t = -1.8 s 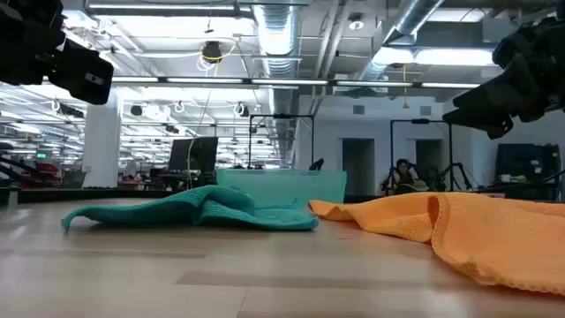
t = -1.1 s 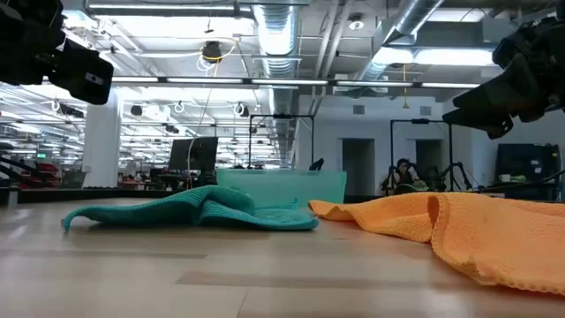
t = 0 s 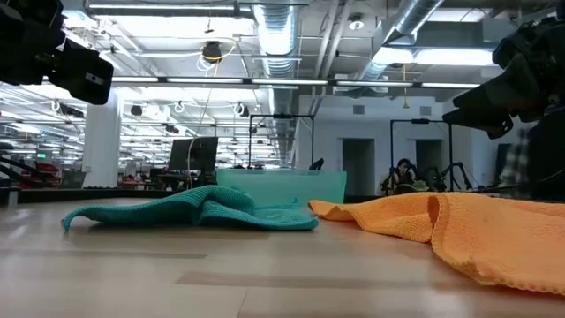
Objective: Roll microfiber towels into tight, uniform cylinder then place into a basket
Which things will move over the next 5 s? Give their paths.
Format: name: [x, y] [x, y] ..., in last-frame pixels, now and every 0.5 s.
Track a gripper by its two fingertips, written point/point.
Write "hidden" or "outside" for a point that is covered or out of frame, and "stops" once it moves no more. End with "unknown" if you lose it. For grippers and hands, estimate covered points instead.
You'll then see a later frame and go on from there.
robot's right gripper: [454, 103]/[443, 119] [454, 103]/[443, 119] [454, 103]/[443, 119] [454, 102]/[442, 115] [451, 27]/[438, 50] outside/[446, 4] outside/[397, 16] [377, 3]/[361, 19] [331, 77]/[318, 81] [275, 142]/[263, 136] [282, 181]/[272, 172]

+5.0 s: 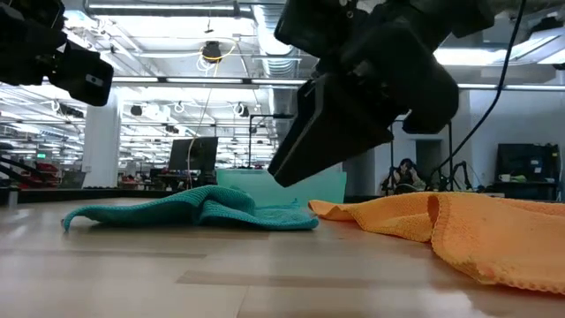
teal microfiber towel: [198, 211] [197, 211] [196, 210] [195, 210] [194, 209] [194, 209] [193, 208] [193, 208] [196, 210] [184, 195] [161, 169]
robot's left gripper: [95, 60]/[64, 43] [100, 62]/[72, 44] [111, 65]/[86, 52] [136, 65]/[123, 55] [153, 50]/[144, 45] [170, 102]/[155, 104] [117, 146]/[80, 154] [112, 213]/[74, 233] [113, 213]/[98, 223] [70, 194]/[69, 194] outside
robot's right gripper: [282, 181]/[272, 172] [292, 219]/[280, 202] [298, 232]/[296, 220] [293, 227]/[293, 227] [290, 227]/[290, 227] [290, 228]/[290, 227] [288, 227]/[289, 226] [288, 227]/[288, 226] [292, 230]/[292, 229] [325, 201]/[324, 201] [311, 119]/[310, 120]

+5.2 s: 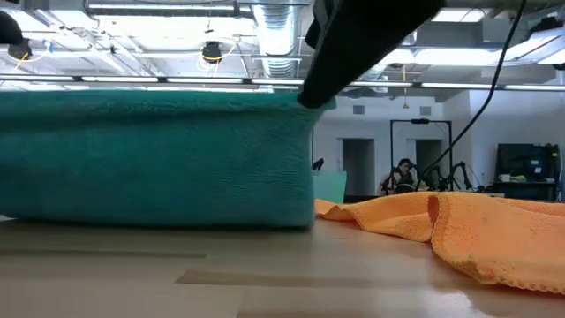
teal microfiber towel: [152, 159] [154, 175] [161, 187] [162, 196] [170, 201] [172, 205] [168, 208] [162, 210] [162, 210] [176, 210] [188, 209]
robot's left gripper: outside [59, 104]/[59, 104] [92, 145]/[92, 145] [115, 156]/[115, 157] [116, 153]/[116, 161] [93, 148]/[92, 159] [96, 150]/[95, 160] [118, 158]/[116, 168] [161, 164]/[159, 173] [152, 206]/[149, 216] [170, 196]/[166, 206]
robot's right gripper: [312, 99]/[311, 101] [279, 119]/[280, 120] [295, 163]/[296, 163] [294, 165]/[295, 165] [292, 166]/[293, 166] [290, 167]/[292, 167] [288, 167]/[298, 165] [339, 169]/[342, 163] [343, 168]/[346, 162] [342, 167]/[346, 162] [338, 166]/[343, 161]

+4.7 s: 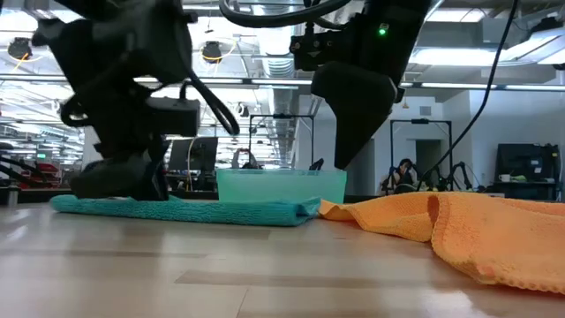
teal microfiber towel: [185, 210] [189, 209] [194, 207] [196, 206] [198, 208] [185, 212] [135, 214] [96, 215] stops
robot's left gripper: [161, 203]/[156, 213] [175, 193]/[172, 203] [217, 171]/[218, 180] [245, 173]/[247, 178] [239, 216]/[239, 225] [178, 236]/[162, 250] [47, 231]/[15, 239] [14, 212]/outside [120, 147]/[110, 158] [154, 181]/[150, 190] [167, 195]/[165, 202]
robot's right gripper: [338, 166]/[343, 161] [337, 167]/[342, 161] [350, 169]/[352, 162] [361, 168]/[363, 160] [358, 168]/[361, 161] [359, 167]/[363, 161] [342, 167]/[344, 161] [336, 167]/[339, 161] [342, 165]/[346, 159] stops

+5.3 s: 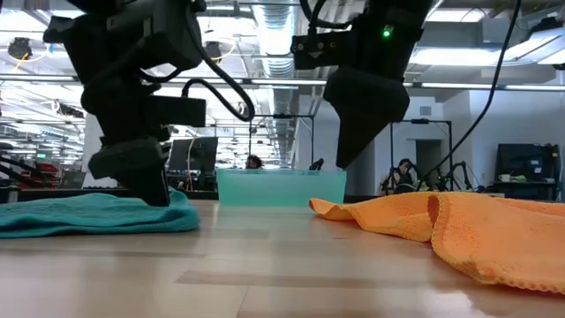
teal microfiber towel: [94, 216] [108, 220] [117, 222] [117, 222] [117, 222] [117, 222] [117, 222] [117, 222] [117, 222] [118, 222] [121, 222]
robot's left gripper: [164, 208]/[163, 215] [217, 214]/[214, 217] [227, 189]/[222, 194] [172, 101]/[161, 100] [87, 67]/[56, 58] outside [25, 12]/outside [6, 127]/outside [5, 140]/outside outside outside
robot's right gripper: [340, 166]/[342, 159] [361, 169]/[363, 161] [366, 166]/[367, 159] [314, 140]/[311, 134] [271, 118]/[270, 114] [261, 118]/[261, 114] [246, 88]/[243, 97] [227, 53]/[220, 66] [206, 70]/[197, 81] [195, 110]/[184, 113] [174, 182]/[167, 184]

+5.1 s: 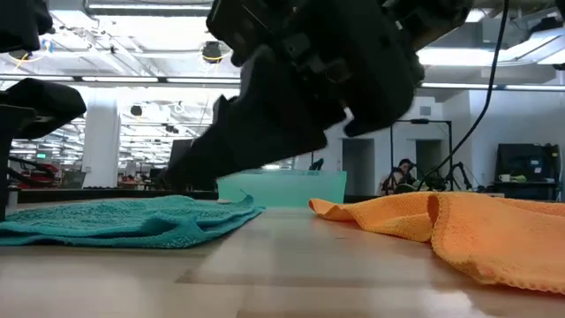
teal microfiber towel: [122, 222] [143, 220] [159, 219] [173, 216] [186, 205] [182, 171] [184, 151] [208, 183] [212, 193] [213, 196] [214, 198]
robot's left gripper: outside [72, 231]/[38, 242] [89, 229]/[60, 240] [79, 234]/[77, 235] [75, 196]/[74, 196] [32, 114]/[31, 114] [107, 73]/[107, 73] [167, 134]/[167, 134] [173, 157]/[173, 157] [180, 154]/[177, 161] [178, 153]/[173, 162]
robot's right gripper: [173, 178]/[166, 181] [229, 241]/[213, 231] [245, 253]/[236, 244] [234, 244]/[232, 242] [249, 201]/[247, 200] [221, 129]/[220, 130] [246, 105]/[246, 105] [271, 159]/[271, 159] [275, 179]/[276, 178] [276, 181]/[277, 179] [273, 185]/[278, 176]

